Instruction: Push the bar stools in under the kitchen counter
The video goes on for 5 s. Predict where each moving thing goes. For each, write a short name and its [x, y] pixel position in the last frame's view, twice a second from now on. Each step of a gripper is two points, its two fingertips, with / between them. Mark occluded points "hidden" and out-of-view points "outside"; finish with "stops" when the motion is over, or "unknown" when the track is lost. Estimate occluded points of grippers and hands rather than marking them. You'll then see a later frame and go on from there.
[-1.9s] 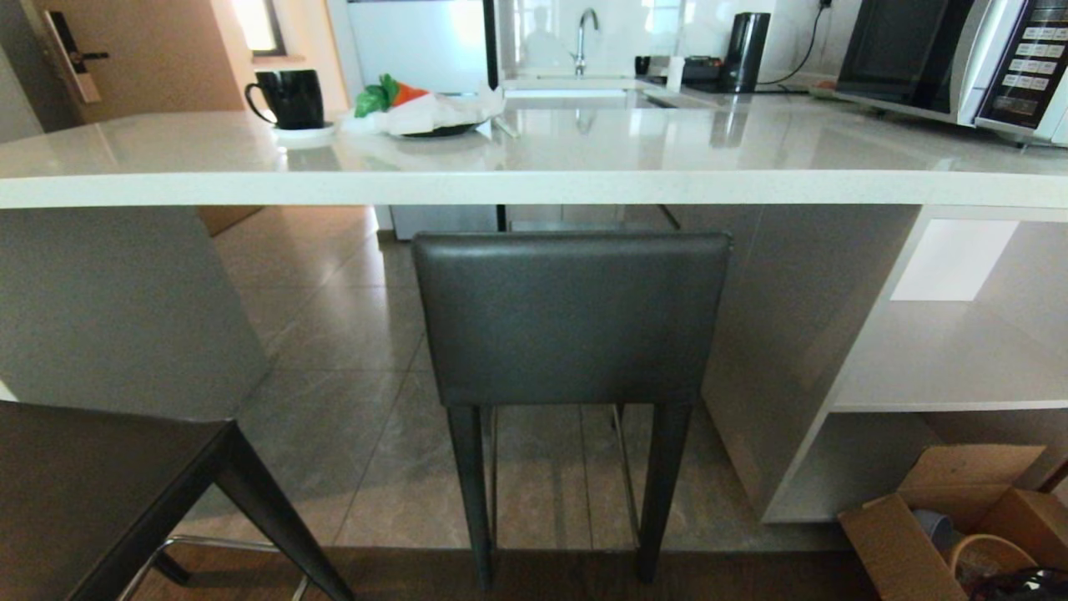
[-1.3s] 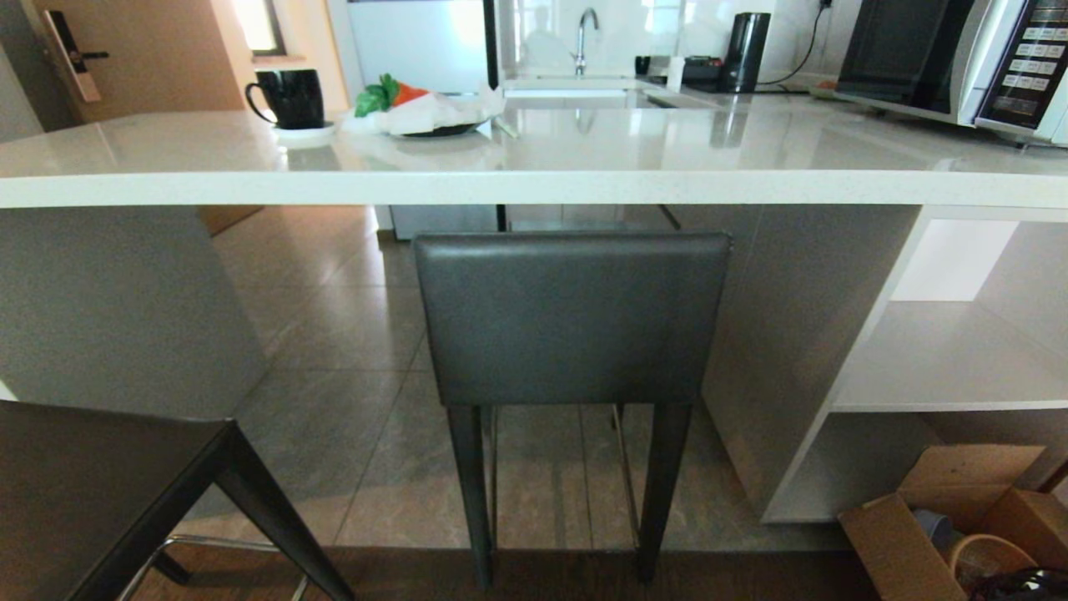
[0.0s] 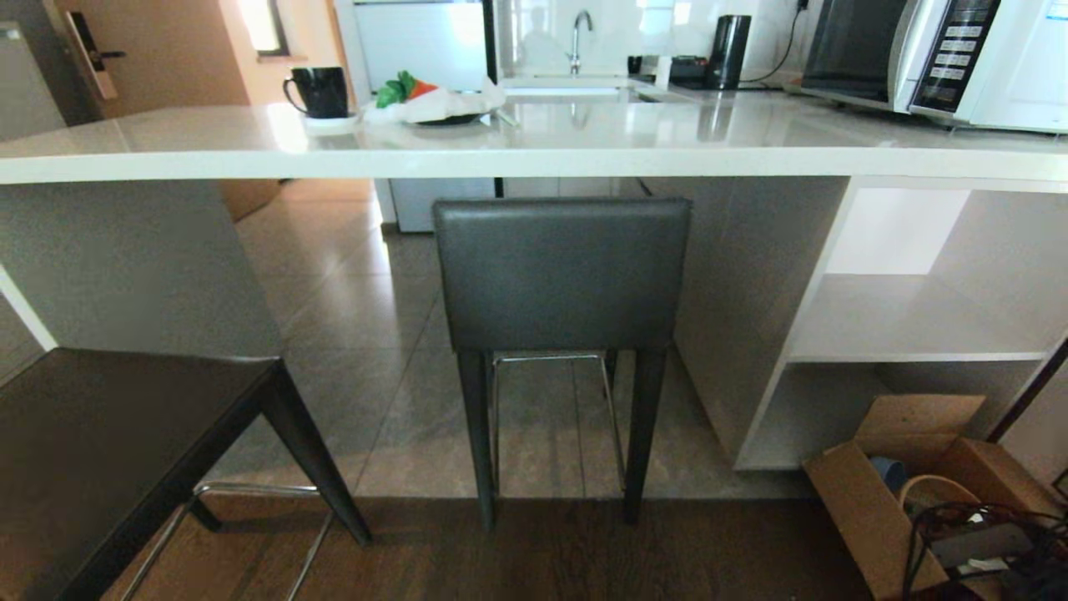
dark gray leather bar stool: [125, 472] [141, 452] [149, 446] [168, 447] [200, 449] [210, 440] [223, 440] [268, 438] [323, 437] [393, 437] [468, 437]

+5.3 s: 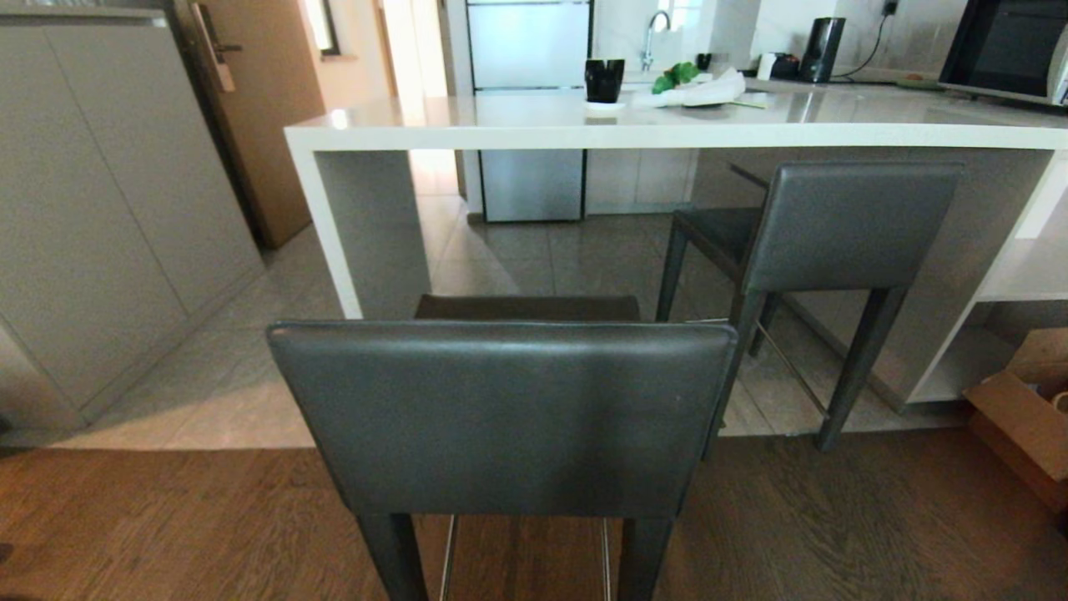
dark gray leather bar stool: [509, 437] [513, 437] [514, 437] [514, 437] [514, 437] [514, 437] [514, 437] [511, 431] [511, 415] [520, 402] [506, 388]
robot's left gripper: outside outside [4, 599]/outside [174, 395]/[177, 395] [291, 377]/[294, 377] [323, 397]/[325, 398] [340, 377]/[342, 377] [358, 377]/[360, 378] [382, 380]/[385, 381] [397, 328]/[399, 329] [388, 314]/[390, 314]
robot's right gripper: outside outside outside [1005, 405]/[1008, 403] [818, 336]/[821, 335] [750, 339]/[752, 338] [714, 342]/[717, 341] [668, 336]/[670, 335] [646, 302]/[649, 302] [648, 310]/[651, 309] [631, 292]/[633, 291]

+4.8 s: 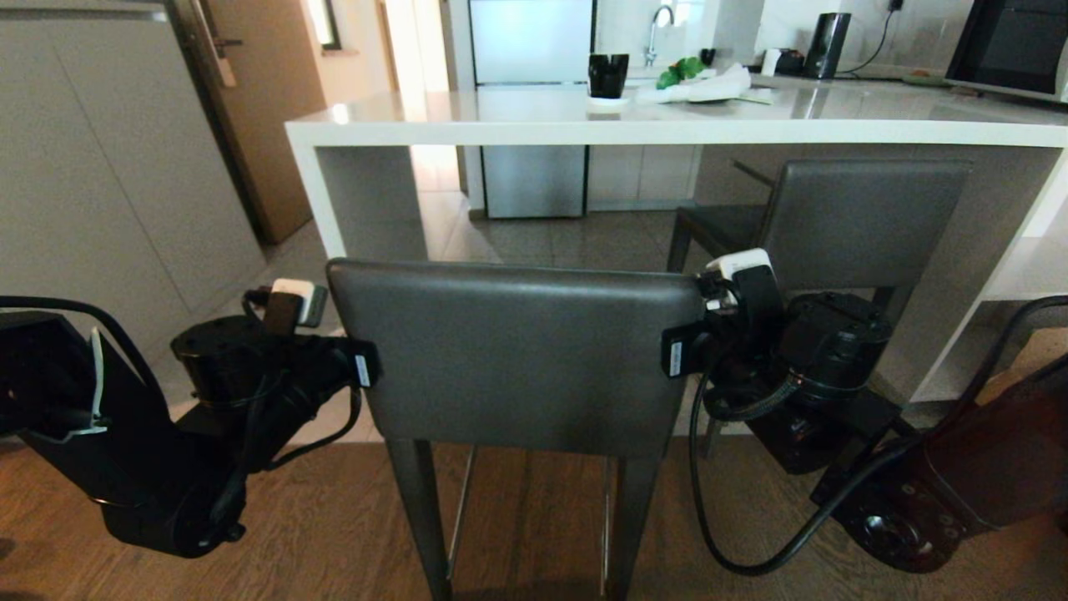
dark gray leather bar stool: [519, 394] [495, 379] [497, 370] [504, 370] [504, 373] [504, 374] [504, 374] [504, 374] [502, 380] stops
robot's left gripper: [399, 313]/[401, 313] [370, 312]/[372, 312] [382, 294]/[385, 294] [385, 294]/[387, 295] [385, 296]/[388, 296] [385, 298]/[387, 299] [385, 298]/[387, 298] [384, 299]/[386, 300] [381, 304]/[383, 304] [339, 303]/[341, 303] [291, 318]/[294, 319]
robot's right gripper: [642, 306]/[644, 305] [617, 272]/[619, 271] [631, 265]/[634, 264] [630, 270]/[632, 269] [629, 273]/[631, 272] [630, 275]/[632, 275] [630, 275]/[632, 275] [629, 275]/[631, 275] [628, 278]/[630, 277] [669, 273]/[672, 272] [744, 264]/[747, 264]

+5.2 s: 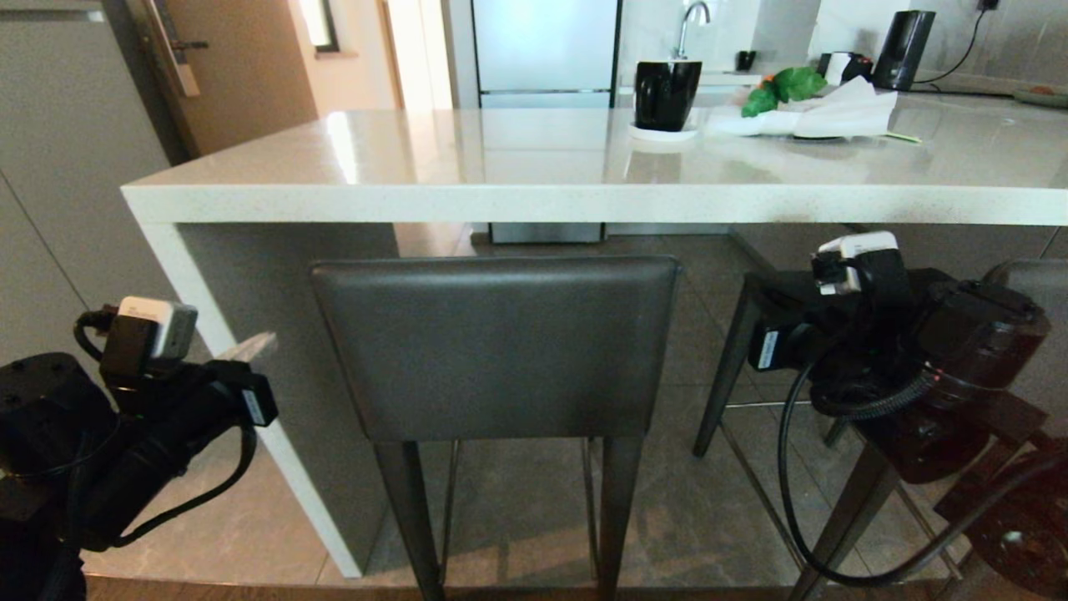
robot's left gripper: [278, 327]/[281, 327] [208, 328]/[211, 329] [60, 335]/[64, 336] outside outside outside outside outside outside outside outside
robot's right gripper: [761, 281]/[763, 280] [901, 282]/[905, 282] outside outside outside outside outside stops

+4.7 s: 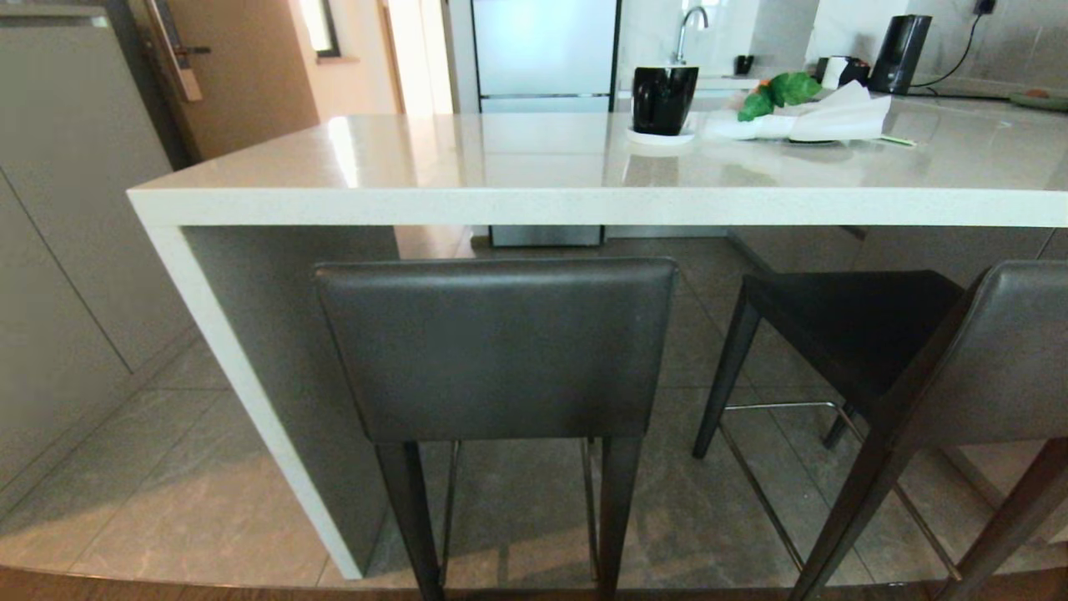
dark gray leather bar stool: [501, 384] [501, 384] [501, 384] [501, 384] [501, 381] [504, 354] [490, 342] [447, 342] [393, 342] [359, 342] [334, 342]

